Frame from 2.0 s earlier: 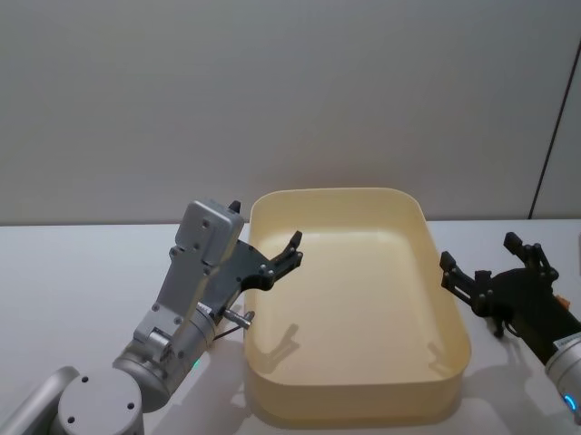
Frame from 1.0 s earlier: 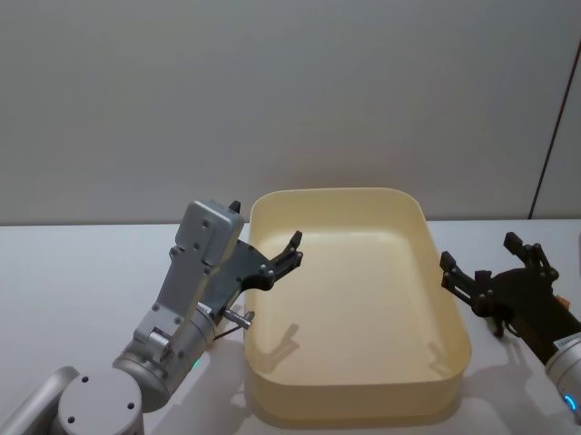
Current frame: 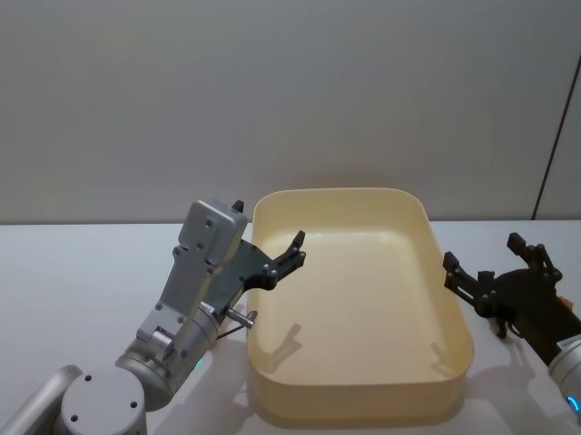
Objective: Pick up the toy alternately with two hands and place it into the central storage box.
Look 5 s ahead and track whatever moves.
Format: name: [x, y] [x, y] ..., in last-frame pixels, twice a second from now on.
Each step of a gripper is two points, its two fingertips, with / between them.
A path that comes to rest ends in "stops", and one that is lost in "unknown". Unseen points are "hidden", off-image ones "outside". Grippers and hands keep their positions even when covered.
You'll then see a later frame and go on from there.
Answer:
yellow toy cow: [209, 304] [209, 304] [209, 304] [209, 304] [209, 304] [209, 304] [211, 304] [205, 291] [194, 271] [192, 249] [228, 218]
robot's left gripper: [233, 206]/[291, 234] [208, 219]/[266, 244] [149, 257]/[209, 275] [142, 295]/[200, 313] [158, 307]/[213, 325] [171, 291]/[224, 308] [186, 283]/[225, 296] [198, 288]/[216, 294] [193, 282]/[207, 288] [174, 223]/[190, 228] [202, 181]/[218, 187]

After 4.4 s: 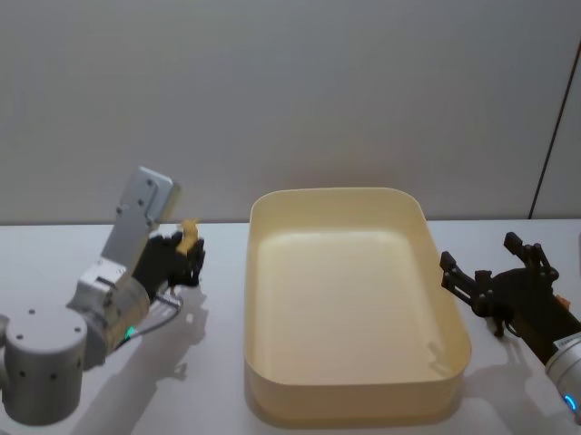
yellow toy cow: [185, 255] [221, 224] [256, 193] [290, 181] [297, 178] [314, 251] [347, 253] stops
robot's left gripper: [176, 236]/[192, 242] [193, 186]/[209, 192] [247, 168]/[261, 175] [285, 165]/[304, 176] [288, 160]/[327, 182] [288, 158]/[333, 185] [296, 164]/[339, 194] [299, 168]/[341, 200] stops
robot's right gripper: [445, 254]/[506, 235] [445, 254]/[506, 235] [445, 254]/[506, 235] [445, 254]/[506, 235] [445, 254]/[506, 235] [445, 254]/[506, 235] [445, 254]/[506, 235] [445, 254]/[506, 235] [445, 254]/[506, 235] [456, 257]/[517, 237] [521, 300]/outside

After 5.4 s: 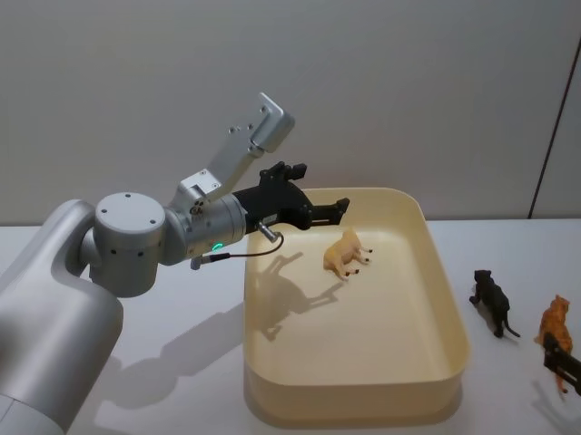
orange toy tiger: [556, 337] [558, 339] [556, 336] [554, 329] [543, 288] [503, 241] [430, 223] [357, 351] stops
robot's right gripper: [549, 336]/outside [543, 340]/outside [536, 335]/outside [545, 331]/[566, 327] [539, 287]/[560, 283] [496, 239]/[516, 233] [419, 229]/[436, 221] [348, 240]/[382, 220] [351, 245]/[401, 215] [442, 246]/[496, 221] [495, 279]/[552, 256]

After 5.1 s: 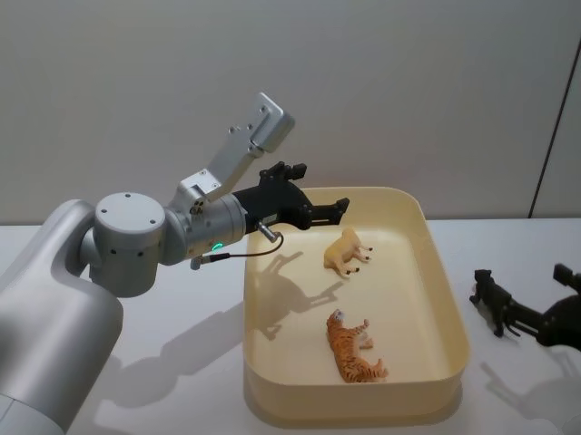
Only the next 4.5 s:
orange toy tiger: [355, 351] [355, 351] [355, 351] [355, 351] [355, 351] [355, 351] [355, 351] [355, 351] [348, 352] [340, 353]
black toy panther: [492, 302] [492, 302] [492, 302] [492, 302] [491, 301] [498, 283] [495, 238] [464, 206] [411, 253] [387, 307]
robot's right gripper: [499, 293]/[555, 270] [498, 312]/[553, 289] [481, 309]/[534, 288] [465, 305]/[513, 285] [467, 298]/[493, 288] [478, 285]/[494, 279] [489, 229]/[507, 223] [453, 197]/[470, 190] [382, 221]/[401, 211] [344, 242]/[383, 219]

